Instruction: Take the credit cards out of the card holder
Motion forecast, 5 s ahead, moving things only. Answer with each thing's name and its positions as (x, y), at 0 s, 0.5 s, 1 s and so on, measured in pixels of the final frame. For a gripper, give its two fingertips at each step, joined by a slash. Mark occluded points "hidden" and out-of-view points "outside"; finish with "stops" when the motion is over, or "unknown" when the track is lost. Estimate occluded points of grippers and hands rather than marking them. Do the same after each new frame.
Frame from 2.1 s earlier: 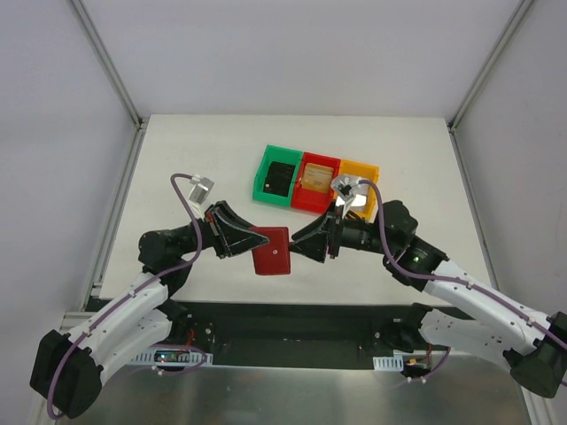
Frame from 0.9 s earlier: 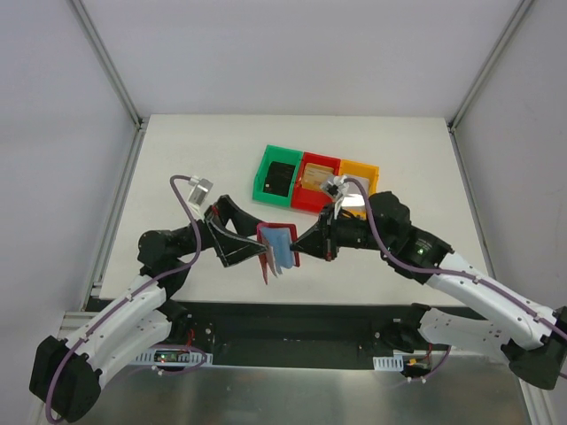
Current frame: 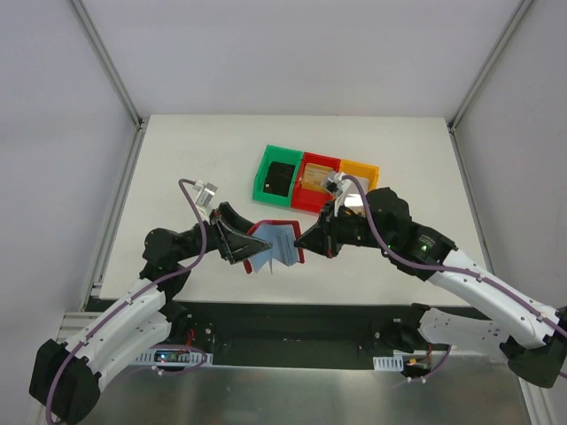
red card holder: (274, 245) (273, 245) (273, 245) (275, 248) (278, 252) (280, 256) (288, 260) (295, 261) (299, 260) (296, 262) (292, 263)
silver credit card: hidden hidden hidden hidden hidden (275, 262) (280, 264) (285, 263) (289, 261) (284, 262) (280, 264)
robot's left gripper: (270, 231)/(269, 242) (268, 231)/(268, 245) (268, 236)/(268, 242) (268, 238)/(268, 238) (269, 241)/(269, 241) (279, 248)/(279, 248) (291, 251)/(291, 251) (293, 250)/(294, 249) (288, 248)/(295, 247) (265, 236)/(275, 235) (264, 253)/(280, 252)
robot's right gripper: (296, 241)/(296, 241) (295, 243)/(295, 243) (295, 241)/(295, 241) (294, 244)/(302, 236) (313, 246)/(326, 235) (313, 256)/(325, 247) (309, 261)/(321, 254) (303, 256)/(310, 252) stops

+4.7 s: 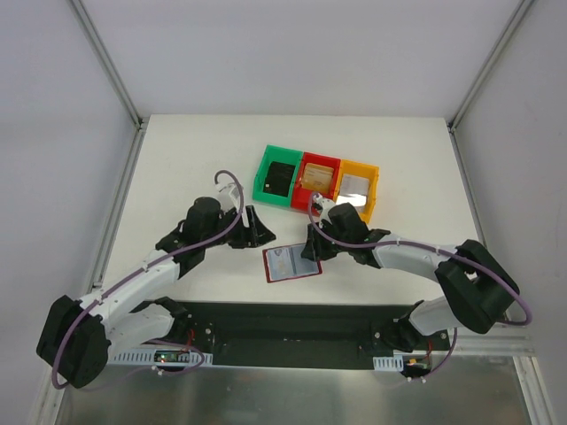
robot's left gripper: (261, 236)/(275, 236) (264, 262)/(276, 260) (271, 256)/(278, 255) (271, 244)/(278, 242) (262, 266)/(273, 263) (266, 267)/(274, 265) (264, 259)/(272, 257) (245, 249)/(267, 243) (257, 250)/(266, 247) (268, 253)/(272, 252) (272, 255)/(274, 254)
robot's right gripper: (302, 254)/(309, 252) (302, 258)/(310, 255) (306, 264)/(314, 261) (306, 265)/(314, 262) (311, 264)/(325, 260) (312, 265)/(322, 262) (310, 267)/(319, 265) (316, 248)/(332, 241) (306, 243)/(332, 236) (288, 249)/(306, 246) (278, 250)/(291, 249)

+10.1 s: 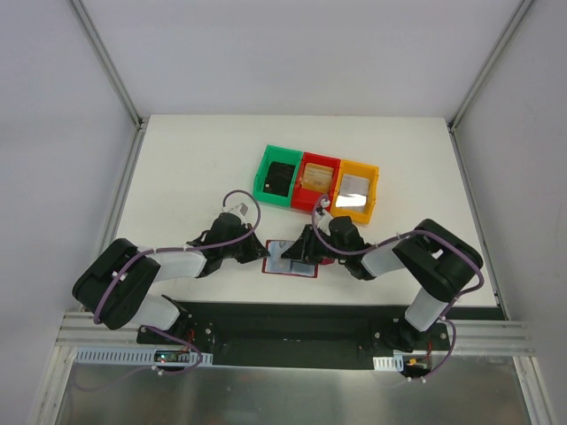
silver credit card: (284, 257) (285, 257) (288, 256) (290, 256) (290, 256) (291, 256) (294, 256) (297, 256) (298, 255) (299, 254) (304, 247)
robot's right gripper: (282, 255)/(286, 256) (282, 254)/(287, 256) (281, 253)/(286, 256) (279, 252)/(285, 255) (280, 252)/(285, 255) (283, 252)/(288, 255) (286, 253)/(291, 256) (291, 253)/(293, 255) (293, 253)/(293, 253) (298, 253)/(298, 253) (304, 253)/(304, 253)

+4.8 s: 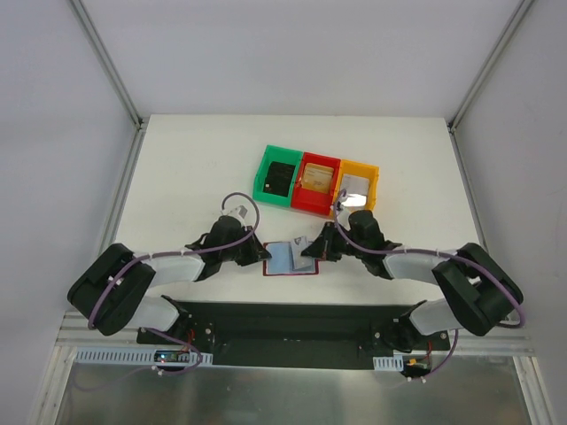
silver credit card: (301, 253) (311, 234) (313, 247) (315, 259) (317, 271) (316, 271) (316, 272) (323, 258) (333, 240) (344, 221) (350, 199)
robot's left gripper: (268, 255)/(270, 254) (259, 241)/(270, 239) (279, 236)/(286, 239) (298, 243)/(300, 251) (307, 259)/(306, 264) (308, 265)/(308, 265) (306, 265)/(306, 265) (307, 262)/(307, 262) (307, 259)/(307, 265) (280, 242)/(283, 246) (276, 243)/(280, 246)
robot's right gripper: (302, 253)/(302, 253) (312, 235)/(312, 235) (327, 244)/(327, 244) (321, 268)/(321, 268) (319, 271)/(319, 271) (319, 272)/(321, 269) (322, 264)/(322, 262) (320, 265)/(321, 263) (321, 264)/(321, 264) (343, 224)/(343, 224) (362, 192)/(362, 192)

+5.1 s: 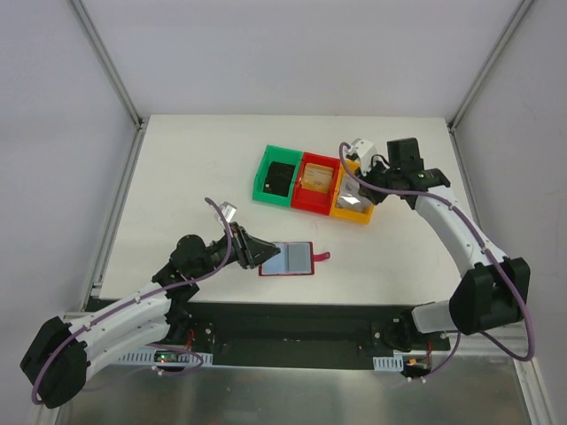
robot's left gripper: (276, 245)/(279, 248) (274, 250)/(278, 253) (275, 253)/(279, 254) (275, 253)/(279, 255) (275, 254)/(279, 255) (275, 254)/(279, 255) (275, 254)/(279, 255) (275, 254)/(279, 256) (272, 253)/(277, 255) (251, 251)/(268, 246) (255, 251)/(275, 246)
robot's right gripper: (360, 193)/(360, 193) (358, 195)/(358, 195) (355, 198)/(355, 198) (353, 204)/(353, 204) (353, 209)/(353, 209) (354, 206)/(354, 206) (354, 203)/(354, 203) (356, 201)/(358, 198) (359, 164)/(363, 160) (327, 204)/(350, 182) (310, 236)/(330, 227)

